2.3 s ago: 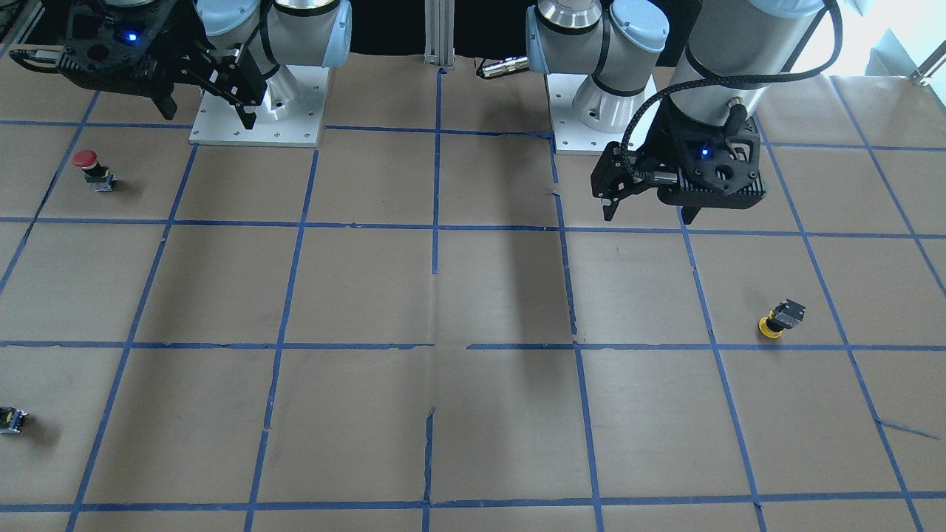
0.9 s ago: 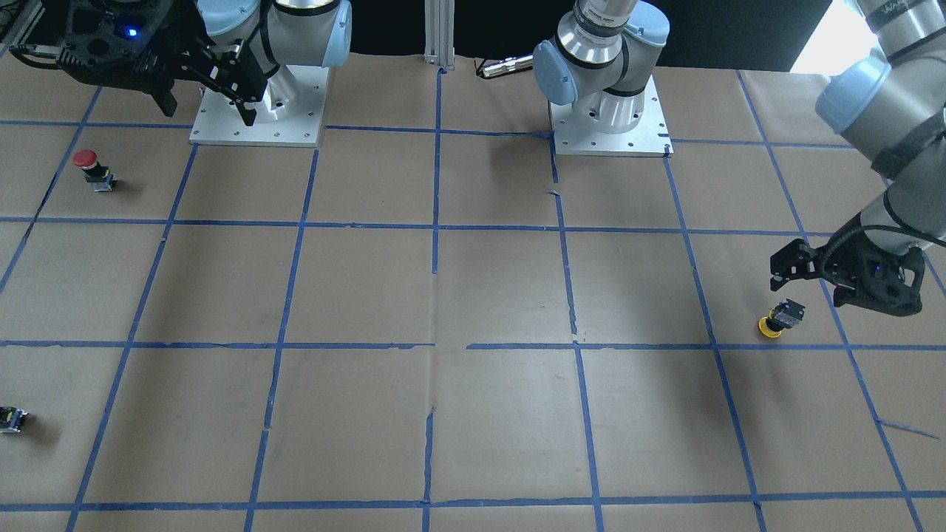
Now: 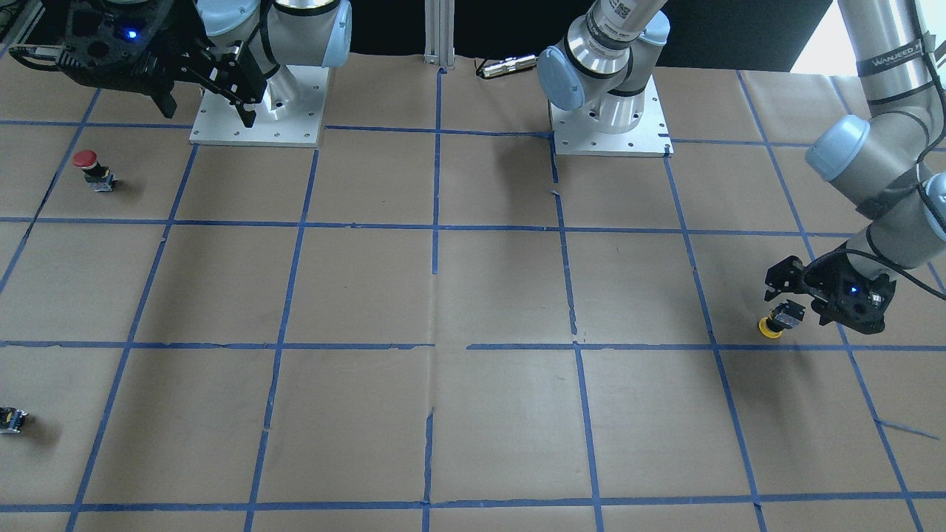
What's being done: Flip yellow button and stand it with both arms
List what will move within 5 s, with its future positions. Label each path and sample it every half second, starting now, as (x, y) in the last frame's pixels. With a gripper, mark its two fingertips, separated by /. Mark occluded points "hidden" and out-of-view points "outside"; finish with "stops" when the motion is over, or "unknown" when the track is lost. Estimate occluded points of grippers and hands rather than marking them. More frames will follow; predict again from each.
yellow push button: (782, 319) (739, 303) (697, 287) (650, 269) (575, 222) (504, 153) (434, 85) stops
robot's left gripper: (820, 320)/(771, 301) (813, 321)/(789, 312) (786, 308)/(764, 298) (673, 268)/(653, 255) (546, 200)/(532, 180) (469, 132)/(462, 106) (447, 99)/(444, 71) stops
robot's right gripper: (248, 122)/(175, 113) (247, 122)/(174, 113) (249, 115)/(177, 107) (270, 120)/(204, 112) (292, 125)/(247, 117) (304, 148)/(282, 131) (332, 140)/(317, 120) (375, 120)/(355, 100) (402, 103)/(379, 84) (404, 100)/(381, 81) (406, 97)/(383, 78)

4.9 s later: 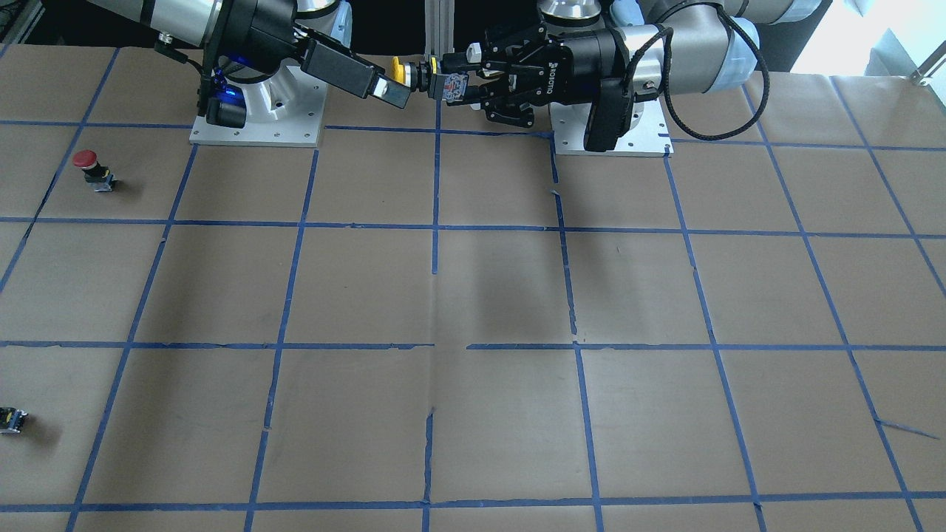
yellow push button: (430, 83) (430, 83) (430, 82) (429, 80) (429, 77) (428, 77) (426, 77) (397, 87) (325, 116) (251, 146) (176, 179)
robot's left gripper: (445, 99)/(442, 71) (445, 100)/(443, 72) (444, 99)/(442, 70) (444, 96)/(442, 67) (444, 95)/(442, 66) (444, 96)/(442, 67) (447, 103)/(444, 64) (459, 115)/(451, 54) (503, 166)/(471, 126) (624, 209)/(569, 194) (713, 210)/(642, 209)
robot's right gripper: (405, 98)/(383, 78) (407, 94)/(385, 73) (410, 90)/(388, 65) (410, 83)/(390, 57) (410, 80)/(393, 58) (411, 76)/(401, 65) (410, 77)/(400, 65) (392, 85)/(383, 73) (319, 115)/(308, 105) (226, 140)/(205, 138) (140, 178)/(114, 181)

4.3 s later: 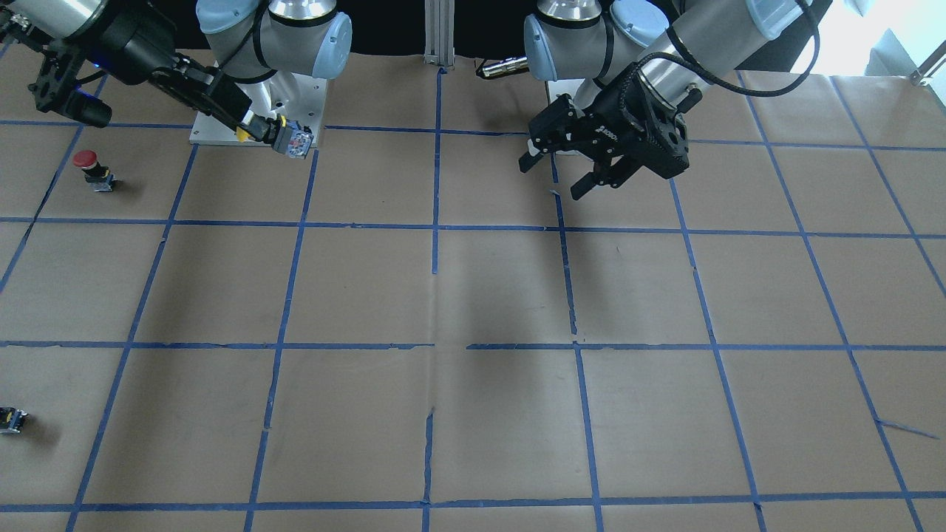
yellow push button: (278, 134) (203, 168) (127, 201) (69, 232) (36, 260) (32, 273) (42, 279) (51, 277) (59, 274) stops
robot's left gripper: (572, 196)/(524, 172) (703, 215)/(636, 212) (712, 214)/(639, 212) (718, 225)/(645, 223) (722, 231)/(649, 229) (723, 231)/(649, 229) (724, 230)/(650, 228) (724, 230)/(651, 228) (725, 230)/(651, 228) (733, 230)/(659, 229) (733, 230)/(660, 229)
robot's right gripper: (262, 132)/(245, 127) (162, 163)/(138, 164) (113, 198)/(84, 206) (59, 227)/(31, 241) (27, 257)/(3, 275) (40, 274)/(21, 293) (42, 267)/(24, 285) (54, 263)/(35, 283) (67, 245)/(22, 286) (74, 218)/(24, 257) (103, 183)/(43, 209)

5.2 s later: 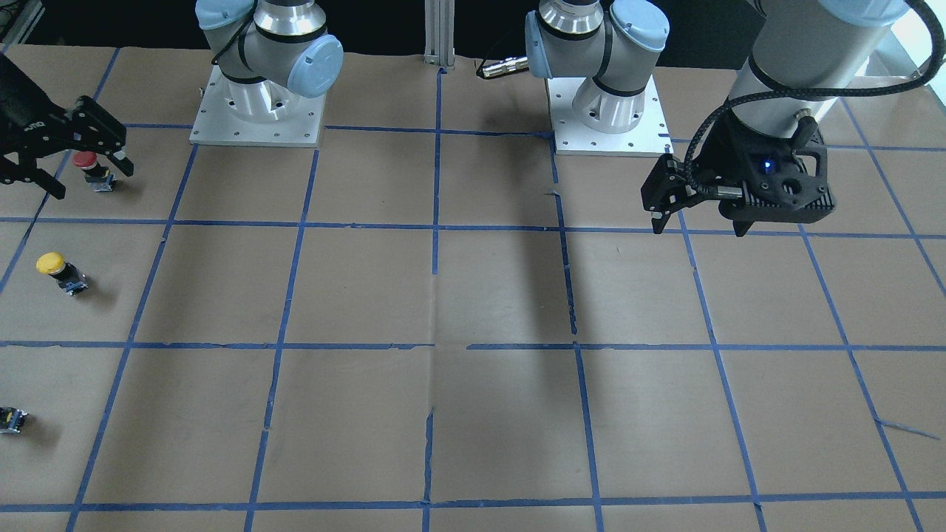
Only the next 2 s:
robot's right gripper: (127, 173)/(64, 194) (200, 156)/(131, 156) (243, 125)/(172, 113) (256, 105)/(187, 94) (259, 103)/(191, 93)

